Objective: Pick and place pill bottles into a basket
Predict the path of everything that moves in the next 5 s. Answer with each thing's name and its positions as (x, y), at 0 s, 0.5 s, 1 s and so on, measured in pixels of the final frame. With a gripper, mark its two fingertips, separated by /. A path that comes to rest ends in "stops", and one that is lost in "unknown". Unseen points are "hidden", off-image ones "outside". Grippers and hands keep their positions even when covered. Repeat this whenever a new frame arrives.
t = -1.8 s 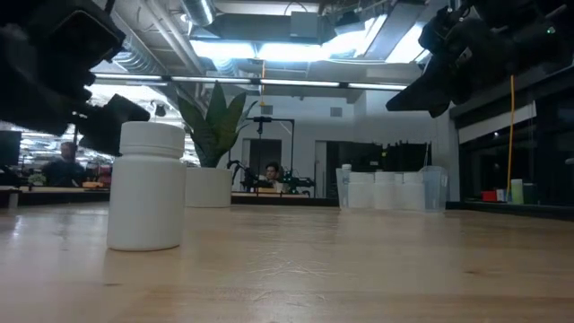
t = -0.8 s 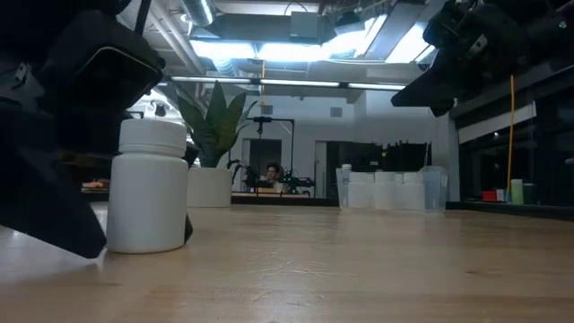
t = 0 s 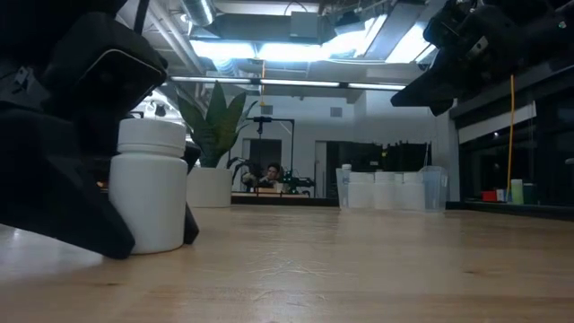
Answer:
white pill bottle: (149, 186) (140, 157) (159, 127) (214, 101) (248, 89) (282, 77) (304, 89) (315, 93) stops
robot's left gripper: (187, 250)/(129, 265) (173, 245)/(121, 256) (189, 161)/(153, 157) (236, 144)/(218, 138) (278, 108)/(266, 101) (296, 106)/(292, 99) (310, 108)/(310, 104) (326, 120)/(327, 118) (324, 123)/(324, 121) (324, 123)/(324, 121) (328, 118)/(329, 115)
robot's right gripper: (392, 101)/(392, 102) (392, 102)/(392, 102) (390, 98)/(390, 98) (390, 99)/(390, 99) (391, 100)/(391, 100) (391, 100)/(391, 100) (386, 84)/(383, 88) (373, 82)/(365, 93) (334, 71)/(331, 83) (315, 74)/(312, 86) (312, 71)/(309, 80)

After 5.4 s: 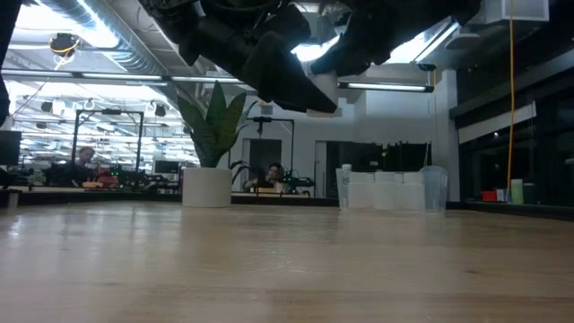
white pill bottle: (322, 88) (327, 95) (336, 108) (339, 125) (339, 131) (364, 130) (393, 129) (406, 136) (408, 152) (409, 170) (409, 175)
robot's left gripper: (333, 111)/(333, 108) (329, 116)/(329, 111) (312, 115)/(310, 111) (293, 133)/(292, 133) (304, 109)/(304, 109) (276, 92)/(276, 92) (249, 90)/(249, 90) (248, 92)/(248, 92) stops
robot's right gripper: (312, 73)/(310, 78) (317, 80)/(314, 85) (327, 94)/(323, 97) (330, 114)/(329, 115) (326, 118)/(328, 119) (345, 128)/(348, 128) (385, 114)/(390, 116) (392, 123)/(400, 123) (398, 139)/(406, 140) (396, 157)/(405, 157) (395, 169)/(404, 168)

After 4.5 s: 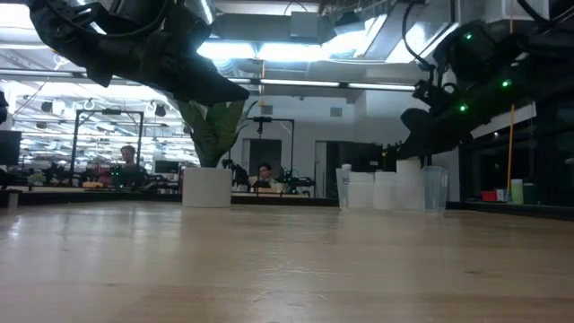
white pill bottle: (409, 170) (409, 175) (410, 179) (410, 181) (411, 182) (411, 182) (411, 182) (406, 179) (404, 189) stops
robot's left gripper: (248, 95)/(247, 95) (248, 95)/(247, 95) (248, 95)/(247, 95) (248, 95)/(247, 95) (248, 95)/(248, 95) (248, 95)/(248, 95) (248, 95)/(248, 95) (248, 95)/(248, 95) (248, 95)/(247, 94) (249, 91)/(249, 91) (251, 69)/(251, 69)
robot's right gripper: (396, 157)/(405, 157) (395, 169)/(404, 168) (399, 172)/(408, 172) (398, 173)/(409, 173) (395, 170)/(406, 169) (396, 170)/(408, 171) (394, 172)/(406, 173) (391, 167)/(401, 168) (391, 172)/(407, 171) (389, 133)/(402, 133) (397, 107)/(397, 107)

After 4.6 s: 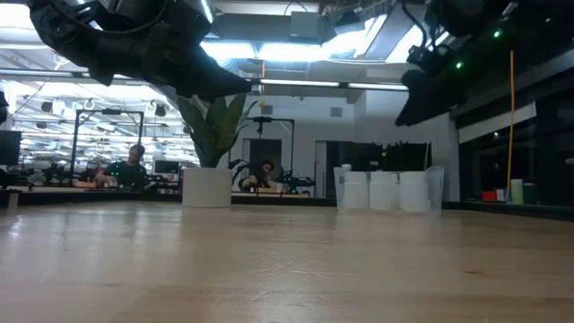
robot's left gripper: (250, 88)/(250, 88) (245, 64)/(245, 64) (195, 66)/(195, 66) (174, 73)/(174, 73) (168, 76)/(168, 76) (168, 84)/(168, 84) stops
robot's right gripper: (395, 128)/(405, 127) (397, 106)/(397, 106) (397, 93)/(397, 93) (431, 67)/(430, 67) (460, 61)/(460, 61) (449, 82)/(448, 82) stops

